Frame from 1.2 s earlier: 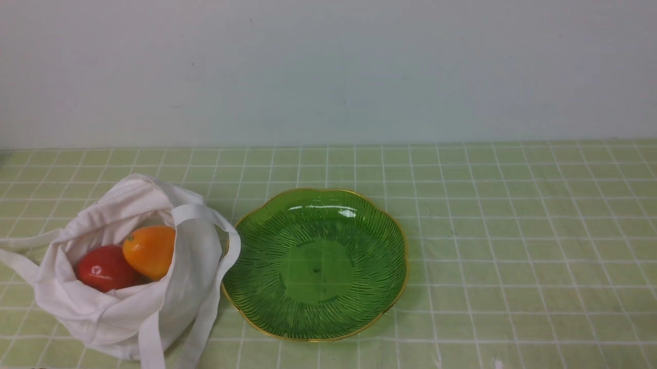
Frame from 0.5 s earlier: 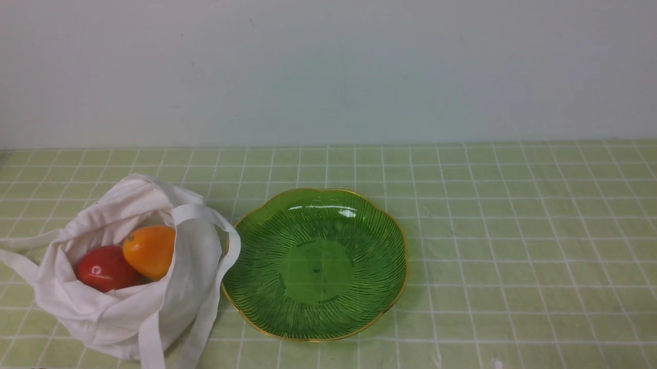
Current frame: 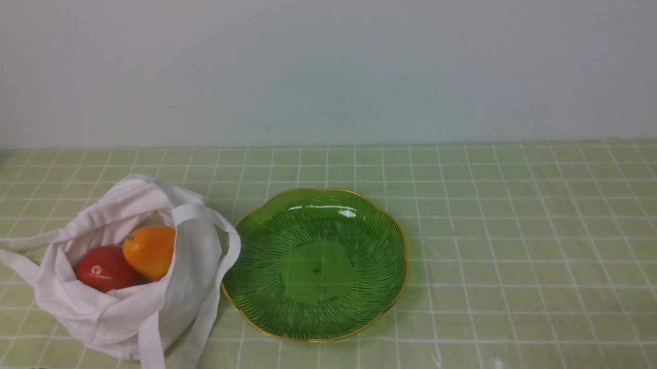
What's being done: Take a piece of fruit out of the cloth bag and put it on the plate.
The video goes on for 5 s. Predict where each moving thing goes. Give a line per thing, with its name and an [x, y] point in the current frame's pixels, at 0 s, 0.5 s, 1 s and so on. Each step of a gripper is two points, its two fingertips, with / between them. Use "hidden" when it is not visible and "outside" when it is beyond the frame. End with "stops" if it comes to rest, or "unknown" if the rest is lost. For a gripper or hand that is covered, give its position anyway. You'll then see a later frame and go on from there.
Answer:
orange mango: [153, 253] [153, 253] [153, 253] [153, 253] [153, 253] [153, 253] [153, 254] [151, 254] [101, 217] [136, 205] [249, 225]
robot's left gripper: outside outside [98, 367]/[98, 367] [80, 318]/[80, 318] [87, 268]/[95, 267] [102, 233]/[156, 226] [120, 247]/[174, 239] [137, 247]/[176, 239] [63, 203]/[111, 205] [175, 173]/[220, 171] [287, 220]/[324, 223]

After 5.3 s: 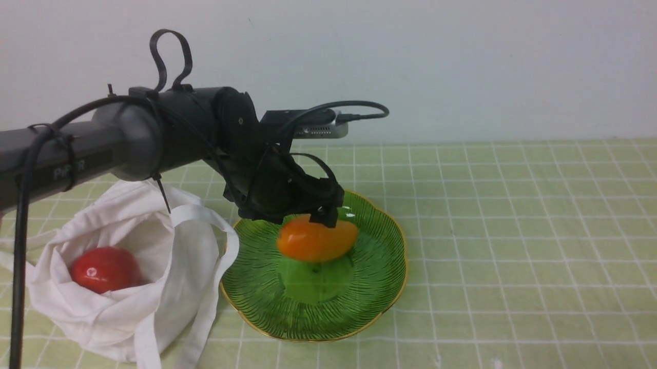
orange mango: [317, 238] [299, 234] [288, 234] stops
robot's left gripper: [288, 219]/[335, 223] [282, 184]/[328, 191] [243, 114]/[243, 114] [135, 263]/[135, 263] [153, 307]/[153, 307] [149, 311]/[150, 311] [44, 351]/[44, 351] outside stops

